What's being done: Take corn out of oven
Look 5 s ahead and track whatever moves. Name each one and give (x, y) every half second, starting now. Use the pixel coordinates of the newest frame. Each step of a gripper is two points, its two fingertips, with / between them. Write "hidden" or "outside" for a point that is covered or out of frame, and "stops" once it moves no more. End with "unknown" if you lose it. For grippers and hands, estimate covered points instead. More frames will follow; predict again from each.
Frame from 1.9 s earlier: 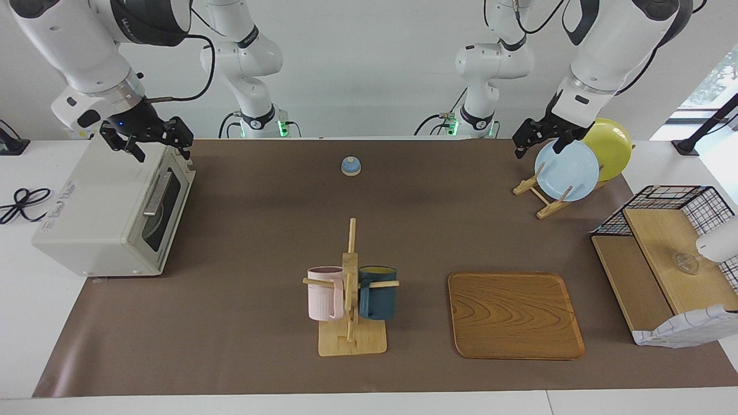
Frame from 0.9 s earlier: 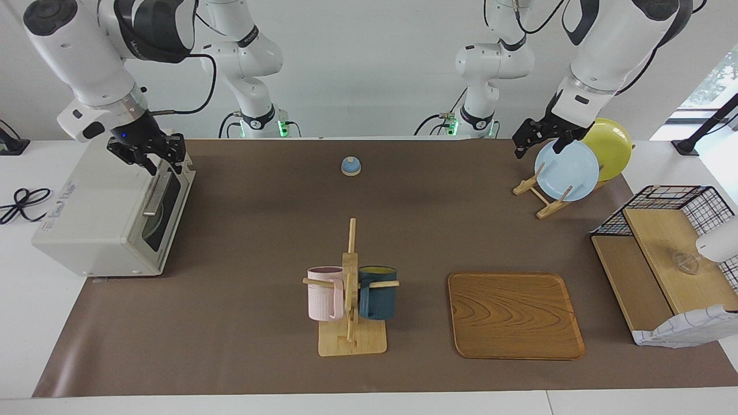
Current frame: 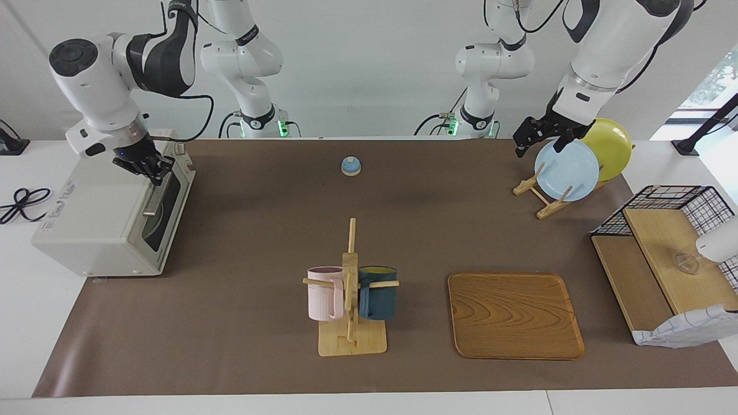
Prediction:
oven door with glass window: (165, 212) (165, 212) (168, 212) (183, 216) (197, 223) stops
pale green plate: hidden hidden hidden (145, 217) (157, 219) (161, 221) (163, 222) (164, 222) (165, 222) (190, 222) (277, 210)
yellow corn cob: hidden hidden hidden (143, 216) (155, 216) (161, 218) (163, 219) (165, 219) (166, 219) (185, 218) (273, 208)
robot's right gripper: (157, 182)/(158, 182) (156, 186)/(156, 186) (162, 188)/(162, 188) (205, 204)/(206, 204) (230, 227)/(230, 227) (236, 231)/(236, 231) (214, 215)/(221, 215) (190, 219)/(205, 219) (192, 219)/(204, 218) (213, 213)/(215, 213) (308, 202)/(309, 202)

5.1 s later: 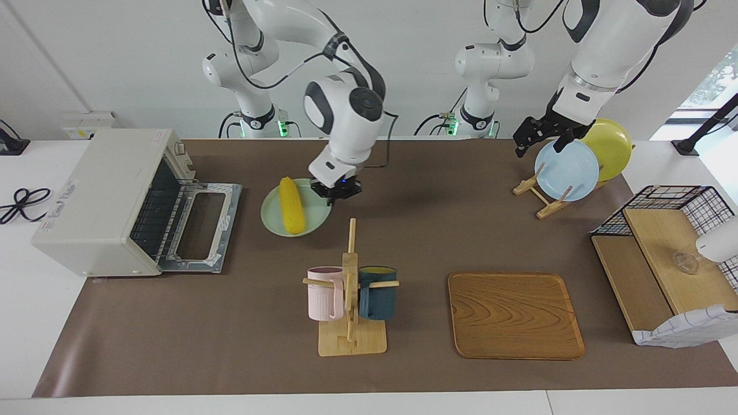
oven door with glass window: (202, 227) (202, 227) (202, 227) (202, 227) (202, 227) (202, 227) (199, 225) (189, 219) (171, 213) (165, 212) (165, 212)
pale green plate: (295, 207) (348, 215) (359, 218) stops
yellow corn cob: (292, 205) (353, 212) (358, 217) (358, 218) (362, 217) (363, 217) (364, 216) (365, 216) (365, 216) (369, 215) (404, 227)
robot's left gripper: (523, 153)/(558, 148) (523, 152)/(558, 147) (523, 152)/(558, 147) (518, 152)/(554, 148) (485, 157)/(521, 156) (399, 171)/(431, 169) (361, 207)/(390, 202) (356, 228)/(385, 222) (358, 229)/(382, 224) (361, 228)/(377, 225) (403, 242)/(421, 238)
robot's right gripper: (329, 204)/(330, 204) (389, 219)/(390, 219) (386, 221)/(395, 223) (356, 215)/(364, 217) (282, 230)/(282, 230) (248, 237)/(248, 237) (231, 236)/(232, 236) (211, 215)/(211, 215) (176, 200)/(177, 200) (164, 187)/(164, 187) (180, 168)/(181, 168)

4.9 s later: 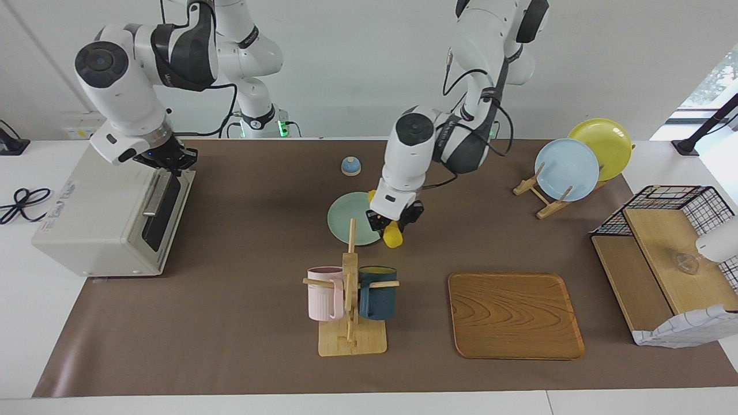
yellow corn cob: (385, 219) (467, 256) (501, 296) (505, 308) (505, 310) (498, 316) stops
robot's left gripper: (382, 236)/(400, 231) (469, 273)/(488, 270) (502, 316)/(521, 315) (507, 325)/(526, 324) (504, 327)/(523, 325) (498, 324)/(533, 322) (516, 281)/(553, 279) (530, 192)/(568, 189) (529, 144)/(566, 140) (523, 153)/(558, 149) (529, 150)/(565, 145)
robot's right gripper: (177, 173)/(177, 173) (175, 163)/(198, 162) (162, 161)/(204, 159) (160, 158)/(202, 156) (154, 157)/(196, 156) stops

